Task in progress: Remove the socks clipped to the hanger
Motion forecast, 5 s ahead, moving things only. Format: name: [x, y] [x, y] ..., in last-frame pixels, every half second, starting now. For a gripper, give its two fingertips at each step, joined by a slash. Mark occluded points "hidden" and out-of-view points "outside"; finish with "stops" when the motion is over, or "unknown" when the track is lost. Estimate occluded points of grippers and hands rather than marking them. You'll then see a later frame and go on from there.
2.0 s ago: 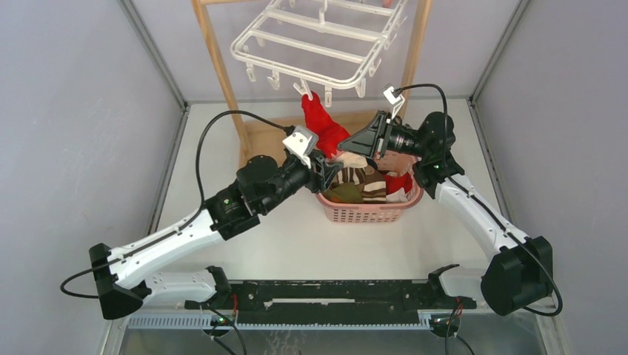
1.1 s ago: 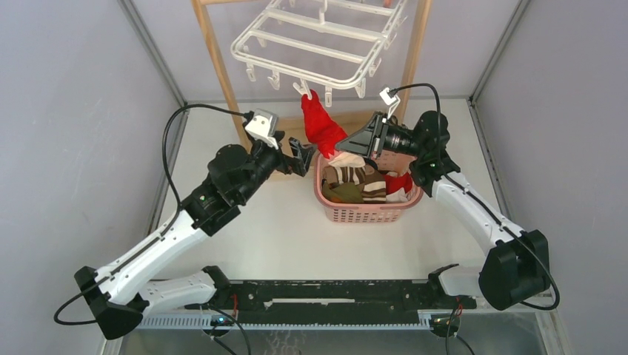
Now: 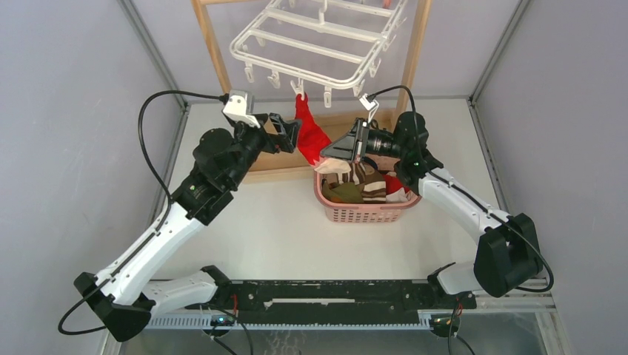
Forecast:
red sock with beige cuff: [314, 140] [311, 140] [309, 140] [307, 139] [304, 137] stops
robot's left gripper: [269, 115]/[299, 119] [263, 109]/[293, 111] [257, 98]/[285, 98] [264, 96]/[290, 96] [268, 93]/[295, 93] [276, 88]/[305, 91] [278, 86]/[308, 90] [279, 84]/[310, 89] [280, 84]/[310, 90] [280, 83]/[311, 89] [280, 75]/[308, 81]
robot's right gripper: [320, 151]/[320, 151] [319, 153]/[319, 153] [318, 153]/[318, 153] [315, 152]/[315, 152] [310, 149]/[310, 149] stops

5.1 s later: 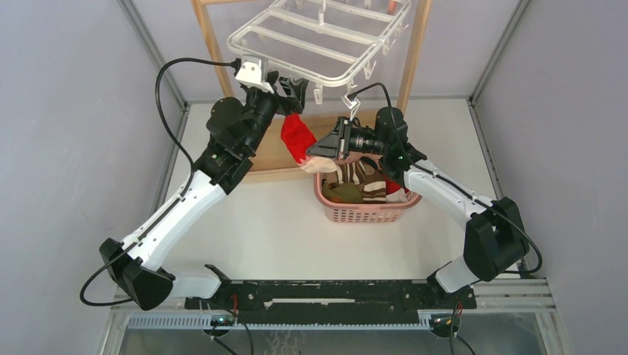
red sock with beige cuff: [301, 138] [301, 138] [303, 141] [313, 161] [312, 163] [312, 165] [317, 170] [325, 175] [339, 177] [353, 177] [361, 175]
robot's left gripper: [280, 72]/[307, 77] [285, 73]/[307, 77] [289, 75]/[303, 78] [295, 76]/[301, 78] [287, 75]/[308, 80] [272, 81]/[305, 88] [266, 94]/[298, 101] [260, 111]/[292, 118] [256, 127]/[286, 133] stops
robot's right gripper: [306, 151]/[306, 151] [306, 151]/[306, 151] [306, 151]/[306, 151] [306, 151]/[306, 151] [306, 152]/[306, 152] [306, 154]/[306, 154] [311, 161]/[311, 161] [318, 166]/[318, 166] [332, 168]/[332, 168] [347, 167]/[347, 167] [359, 162]/[359, 162]

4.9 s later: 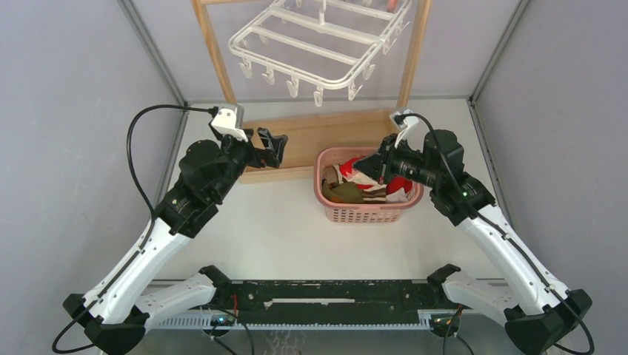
red sock with beige cuff: [360, 176] [365, 174] [370, 172] [371, 173] [373, 179] [374, 183] [372, 183] [374, 181] stops
robot's left gripper: [255, 130]/[285, 136] [254, 132]/[285, 138] [254, 134]/[284, 139] [254, 135]/[285, 140] [254, 135]/[284, 140] [254, 136]/[284, 141] [252, 146]/[282, 150] [245, 157]/[275, 159] [248, 166]/[278, 166] [224, 162]/[253, 155] [203, 175]/[231, 166]
robot's right gripper: [355, 163]/[355, 163] [368, 157]/[368, 157] [374, 156]/[374, 156] [364, 161]/[375, 157] [360, 170]/[369, 168] [356, 182]/[364, 179] [346, 181]/[368, 175] [350, 171]/[376, 163] [380, 153]/[408, 149] [411, 154]/[440, 156] [424, 165]/[452, 172]

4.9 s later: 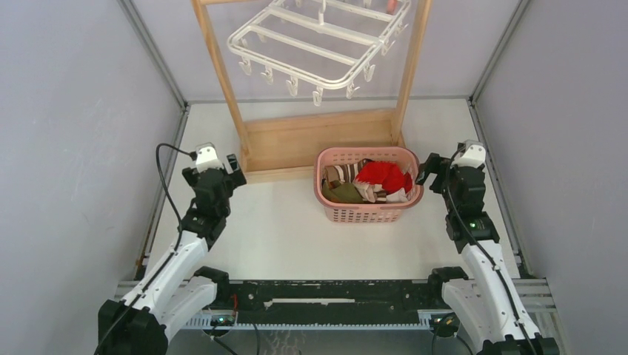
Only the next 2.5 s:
robot's left gripper: [205, 174]/[233, 165] [194, 181]/[221, 170] stops
robot's right gripper: [423, 165]/[452, 171] [428, 163]/[455, 171] [433, 154]/[459, 163] [429, 151]/[455, 158] [420, 146]/[447, 150] [420, 146]/[447, 150]

